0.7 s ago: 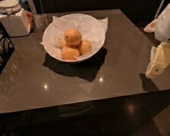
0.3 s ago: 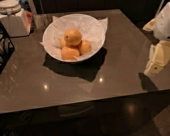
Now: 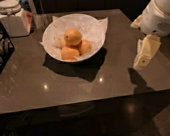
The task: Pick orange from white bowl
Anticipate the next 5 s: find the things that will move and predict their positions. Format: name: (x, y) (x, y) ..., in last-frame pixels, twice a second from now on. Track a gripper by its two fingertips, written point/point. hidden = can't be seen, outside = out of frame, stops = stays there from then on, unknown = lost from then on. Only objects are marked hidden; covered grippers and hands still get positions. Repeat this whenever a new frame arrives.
robot gripper: (137, 68)/(132, 25) (130, 65)/(123, 25) (121, 61)/(114, 24) (111, 55)/(103, 22) (101, 49)/(93, 19) (98, 49)/(90, 19) (91, 47)/(83, 20) (84, 46)/(77, 21) (79, 46)/(73, 23) (76, 48)/(70, 26) (74, 48)/(67, 28)

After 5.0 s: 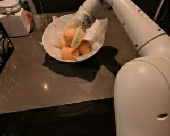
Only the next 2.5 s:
orange: (72, 36) (71, 36) (71, 35) (71, 33) (72, 34) (74, 41)
robot gripper: (74, 48)/(67, 28) (72, 46)/(67, 28) (71, 45)/(67, 29) (71, 43)/(68, 27) (71, 45)/(68, 27) (72, 54)/(68, 32)

